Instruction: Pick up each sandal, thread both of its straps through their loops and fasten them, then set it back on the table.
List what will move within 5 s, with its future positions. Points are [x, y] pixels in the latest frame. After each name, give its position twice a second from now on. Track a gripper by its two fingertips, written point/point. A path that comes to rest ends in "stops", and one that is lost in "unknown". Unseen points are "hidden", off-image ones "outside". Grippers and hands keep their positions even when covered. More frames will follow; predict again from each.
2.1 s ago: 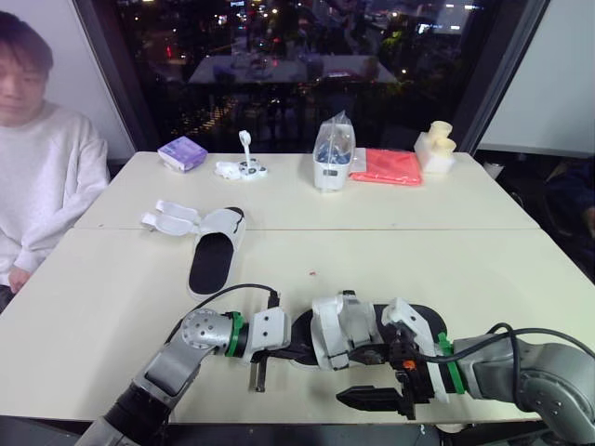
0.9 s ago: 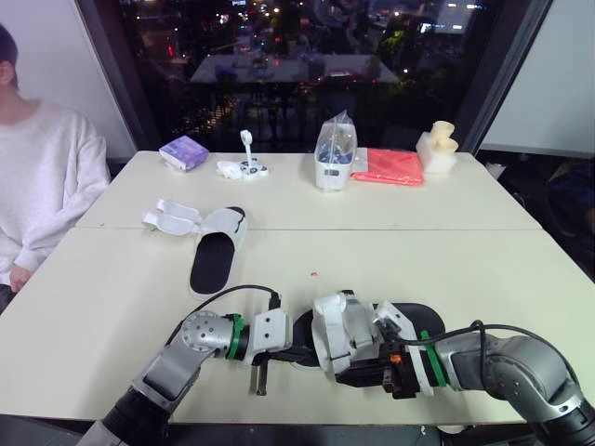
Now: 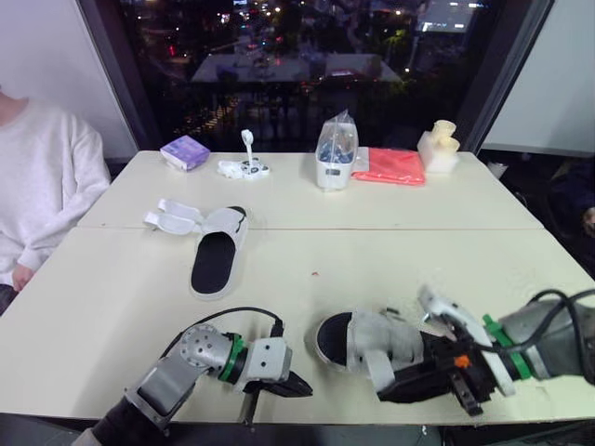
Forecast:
left gripper: [312, 390]/[311, 394] [302, 352]/[301, 356] [328, 318]/[327, 321] [345, 328]/[343, 333] [343, 337]/[341, 342] [344, 340]/[342, 346] stops
right gripper: [378, 393]/[378, 399] [371, 367]/[373, 372] [373, 384]/[376, 389] [370, 379]/[373, 385] [360, 331]/[361, 336] [365, 308]/[355, 323] [365, 292]/[350, 312] [357, 284]/[348, 300] [348, 277]/[345, 288] [348, 280]/[348, 288] [355, 289]/[355, 296]

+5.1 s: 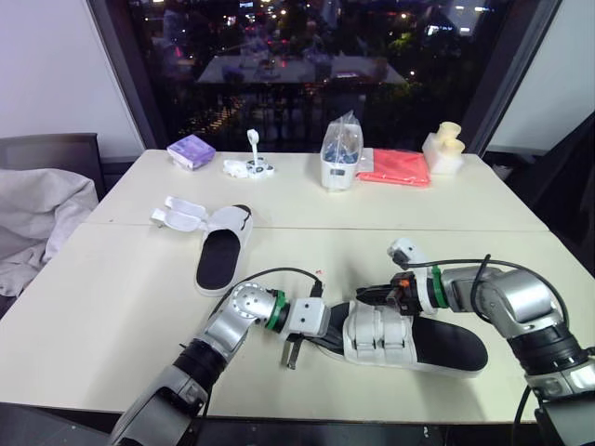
white sandal with black sole: [399, 337] [399, 337] [399, 337] [402, 343] [400, 344] [400, 340] [404, 307] [418, 264] [431, 260] stops
left gripper: [345, 345]/[343, 350] [346, 346]/[344, 351] [346, 346]/[344, 351] [343, 332]/[341, 337] [335, 316]/[332, 319] [324, 299]/[323, 302] [314, 285]/[313, 287] [311, 280]/[311, 283] [309, 279]/[308, 282] [305, 275]/[305, 278] [289, 258]/[292, 261]
right gripper: [356, 291]/[356, 297] [392, 267]/[371, 289] [419, 246]/[401, 275] [427, 273]/[426, 316] [406, 289]/[417, 334] [376, 296]/[389, 327] [381, 274]/[385, 285] [403, 227]/[400, 235] [424, 225]/[413, 233] [438, 230]/[410, 249] [406, 257]/[383, 288]

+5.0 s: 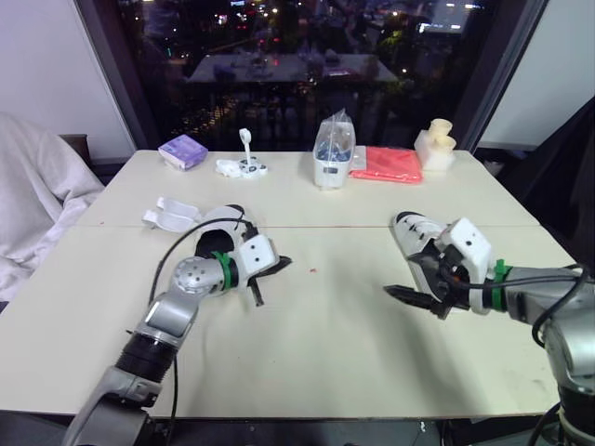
white sandal with black sole: [216, 248] [216, 248] [216, 248] [218, 247] [225, 245] [253, 267] [293, 305] [294, 317] [285, 322] stops
left gripper: [289, 258]/[292, 261] [259, 237]/[269, 246] [229, 215]/[246, 232] [226, 207]/[244, 224] [239, 208]/[249, 219] [274, 238]/[274, 245] [319, 282]/[313, 291] [311, 284]/[298, 308] [289, 276]/[271, 317] [265, 251]/[267, 282] [252, 253]/[267, 272]
right gripper: [406, 257]/[383, 288] [390, 260]/[367, 289] [374, 262]/[352, 291] [372, 261]/[349, 287] [376, 260]/[352, 285] [394, 255]/[367, 278] [419, 245]/[389, 268] [414, 253]/[386, 278] [401, 265]/[377, 294] [371, 291]/[363, 306] [349, 316]/[348, 321]

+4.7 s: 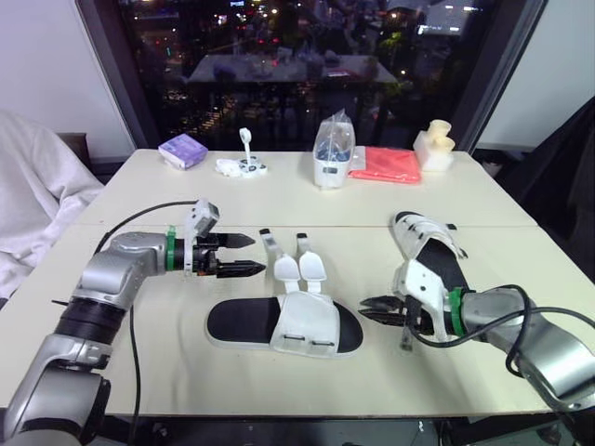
left gripper: [256, 241]/[266, 268] [257, 259]/[271, 274] [285, 266]/[291, 269] [293, 251]/[301, 250] [289, 237]/[296, 233] [292, 235]/[295, 235] [307, 293]/[311, 298] [297, 321]/[279, 343] [280, 334]/[244, 375] [269, 342]/[264, 389] [275, 359]/[282, 398]
right gripper: [360, 302]/[357, 311] [344, 322]/[343, 326] [335, 328]/[335, 334] stops

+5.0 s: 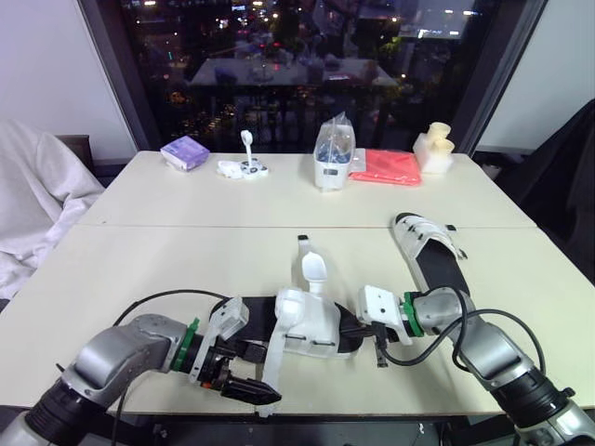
left gripper: [275, 359]/[282, 398] [277, 338]/[281, 354] [282, 318]/[285, 320] [292, 299]/[295, 301] [298, 287]/[301, 290] [297, 291]/[300, 293] [296, 292]/[299, 295] [296, 291]/[299, 293] [299, 287]/[302, 290] stops

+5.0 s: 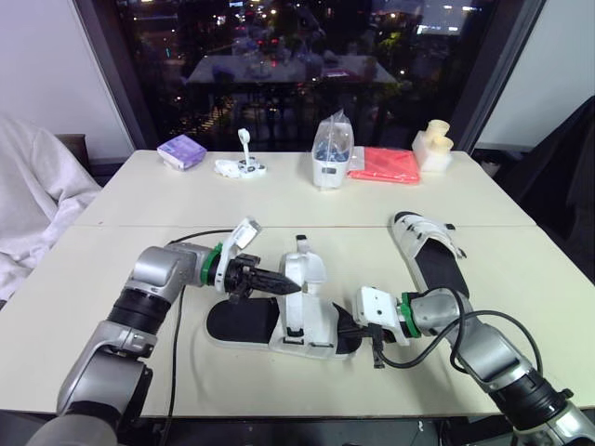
white sandal with black sole: [285, 322] [285, 322] [285, 322] [285, 322] [285, 322] [285, 322] [285, 322] [285, 324] [285, 323] [293, 309] [298, 298]
left gripper: [299, 287]/[302, 290] [299, 300]/[301, 304] [299, 314]/[301, 317] [296, 324]/[297, 336] [283, 331]/[281, 375] [279, 361]/[275, 403] [292, 372]/[290, 390] [289, 394]/[287, 398] [268, 412]/[267, 418] [285, 348]/[287, 364] [302, 289]/[307, 311]

